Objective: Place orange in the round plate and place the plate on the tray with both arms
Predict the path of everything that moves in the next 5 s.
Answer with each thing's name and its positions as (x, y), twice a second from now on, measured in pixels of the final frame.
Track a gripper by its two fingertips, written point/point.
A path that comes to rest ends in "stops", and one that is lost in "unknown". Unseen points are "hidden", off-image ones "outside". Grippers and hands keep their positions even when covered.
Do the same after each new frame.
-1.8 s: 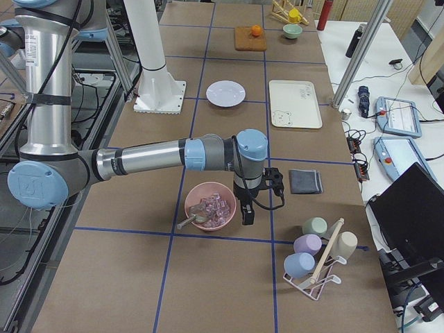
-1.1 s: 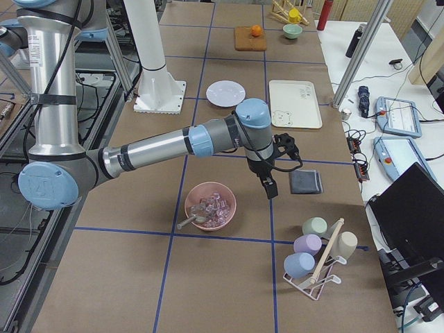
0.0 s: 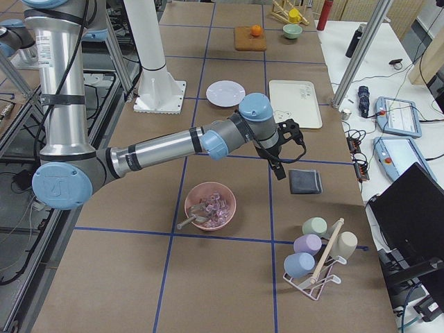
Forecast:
orange: (256, 31) (256, 31) (256, 31) (256, 31) (256, 31) (256, 31) (255, 34) (248, 51) (241, 67) (234, 81) (230, 88)
robot's left gripper: outside (261, 12)/(258, 17) (258, 25)/(255, 31) (257, 30)/(254, 36) (258, 32)/(255, 38) (257, 34)/(255, 38) (261, 31)/(259, 35) (261, 34)/(261, 39) (247, 59)/(249, 66) (233, 82)/(235, 89) (226, 91)/(228, 99)
robot's right gripper: (271, 159)/(281, 179) (268, 147)/(273, 167) (266, 147)/(270, 166) (265, 149)/(269, 168) (265, 149)/(269, 168) (265, 149)/(269, 168) (265, 148)/(269, 167) (267, 140)/(267, 160) (266, 132)/(264, 152) stops

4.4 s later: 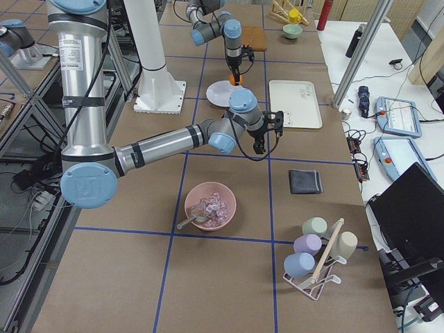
orange: (235, 80) (231, 87) (227, 93) hidden hidden hidden hidden (226, 95) stops
robot's left gripper: (236, 78)/(238, 86) (227, 90)/(228, 98) (227, 92)/(228, 101) (229, 82)/(228, 92) (246, 56)/(245, 65) (264, 24)/(260, 32) (262, 2)/(258, 9) outside outside stops
robot's right gripper: (265, 131)/(264, 151) (265, 131)/(264, 150) (265, 130)/(263, 149) (264, 122)/(262, 142) (262, 109)/(257, 129) (256, 93)/(249, 111) (240, 87)/(233, 104) (219, 88)/(212, 103) (216, 94)/(209, 106) (216, 94)/(210, 103) (217, 96)/(214, 103)

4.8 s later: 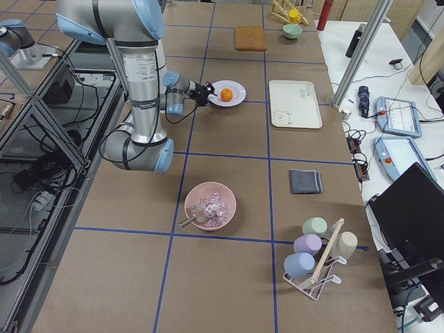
orange: (226, 95) (228, 94) (230, 94) (239, 91) (252, 89) (272, 88) (293, 88) (304, 91) (305, 96) stops
white round plate: (225, 93) (228, 93) (230, 92) (236, 89) (246, 87) (267, 87) (288, 86) (300, 89) (301, 94) (300, 96) (298, 96)
robot's right gripper: (216, 96)/(212, 103) (219, 97)/(216, 103) (220, 100)/(219, 103) (227, 96)/(226, 98) (236, 89)/(236, 90) (255, 77)/(255, 77) (280, 84)/(280, 85) (291, 92)/(290, 93) (290, 94)/(288, 95) (280, 88)/(274, 96) (276, 90)/(270, 104)

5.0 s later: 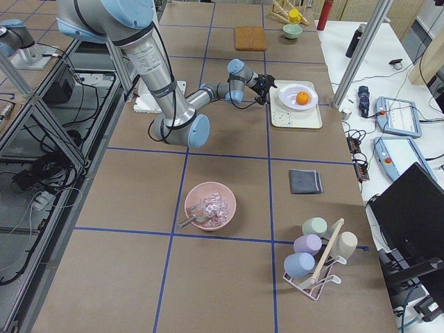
robot's right gripper: (276, 89)/(269, 104) (278, 102)/(277, 116) (285, 132)/(293, 148) (277, 170)/(287, 191) (245, 206)/(252, 230) (233, 218)/(238, 242) (231, 220)/(236, 245) (237, 209)/(244, 232) (241, 206)/(246, 229) (242, 201)/(245, 225) (242, 201)/(245, 224)

